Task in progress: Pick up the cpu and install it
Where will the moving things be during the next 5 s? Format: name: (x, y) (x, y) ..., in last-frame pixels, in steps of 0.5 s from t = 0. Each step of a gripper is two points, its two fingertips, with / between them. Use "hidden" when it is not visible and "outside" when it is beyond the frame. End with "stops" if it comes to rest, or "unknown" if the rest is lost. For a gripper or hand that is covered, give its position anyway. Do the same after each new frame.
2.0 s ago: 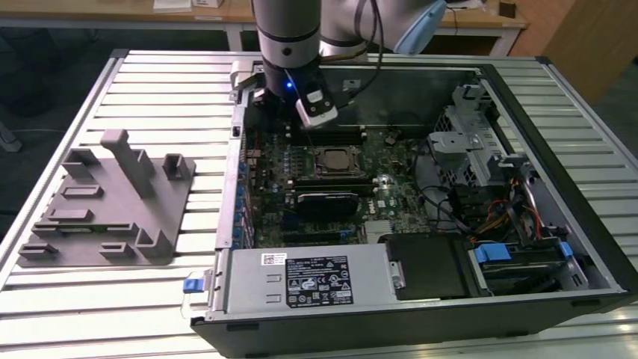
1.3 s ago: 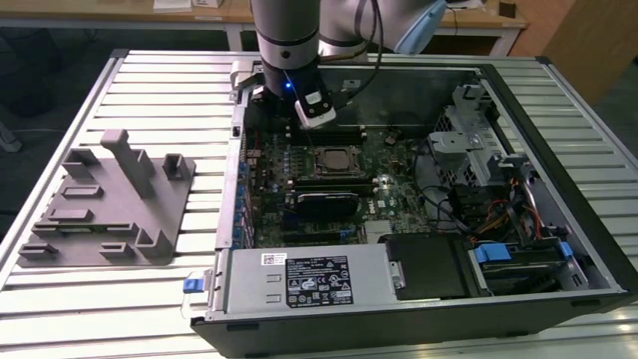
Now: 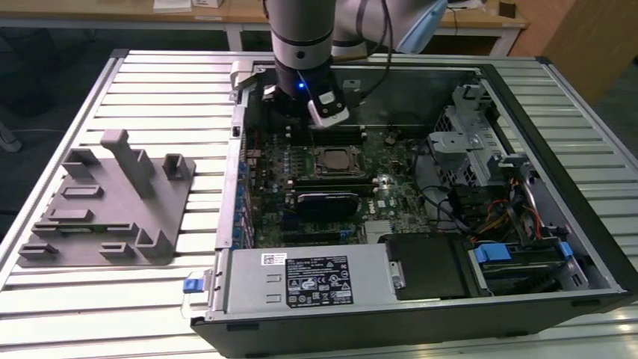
metal CPU socket lever: (313, 134) (322, 135) (330, 137) stops
gripper: (304, 127)/(304, 127) (311, 127)/(311, 127) (317, 127)/(316, 127) (317, 127)/(317, 127) (318, 128)/(318, 128) (323, 129)/(323, 129) (326, 130)/(326, 130) (328, 132)/(328, 132) (329, 134)/(329, 134) stops

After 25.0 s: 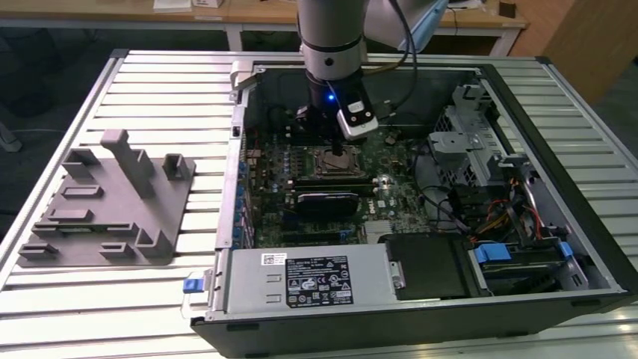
gripper: (337, 152)/(337, 152) (337, 153)/(337, 153) (338, 152)/(337, 152) (339, 153)/(338, 153) (339, 155)/(339, 155) (340, 159)/(339, 159) (340, 162)/(340, 162) (341, 165)/(341, 165) (341, 166)/(340, 166) stops

